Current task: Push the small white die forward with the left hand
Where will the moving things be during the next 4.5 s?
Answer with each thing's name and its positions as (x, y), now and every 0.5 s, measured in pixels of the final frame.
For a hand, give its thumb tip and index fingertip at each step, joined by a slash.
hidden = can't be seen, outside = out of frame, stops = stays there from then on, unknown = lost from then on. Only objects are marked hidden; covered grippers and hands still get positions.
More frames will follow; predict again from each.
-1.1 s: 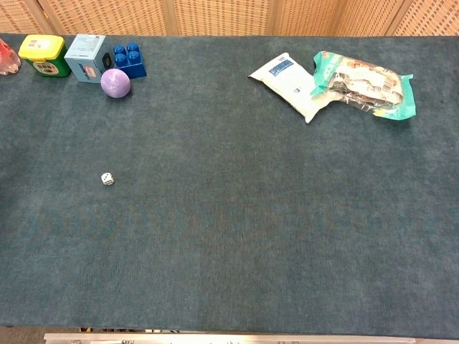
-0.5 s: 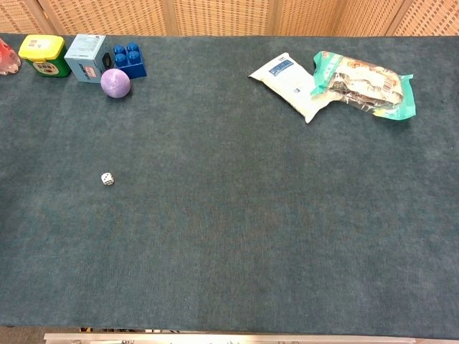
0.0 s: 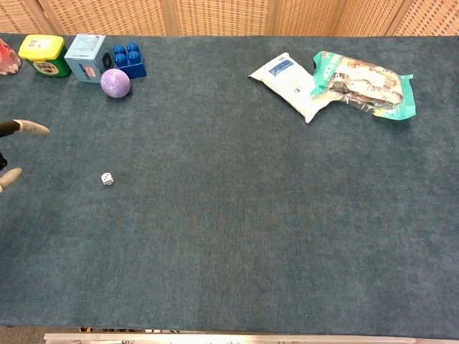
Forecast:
small white die: (108, 178) (108, 178) (108, 178) (109, 177) (116, 173) (120, 173) (124, 172) (131, 169) stops
left robot hand: (20, 170)/(48, 132) (55, 189)/(84, 179) (72, 188)/(97, 180) (76, 189)/(101, 181) (86, 180)/(111, 170) (88, 179)/(114, 167) (91, 184)/(117, 173) (98, 176)/(125, 162) (85, 156)/(113, 132) outside

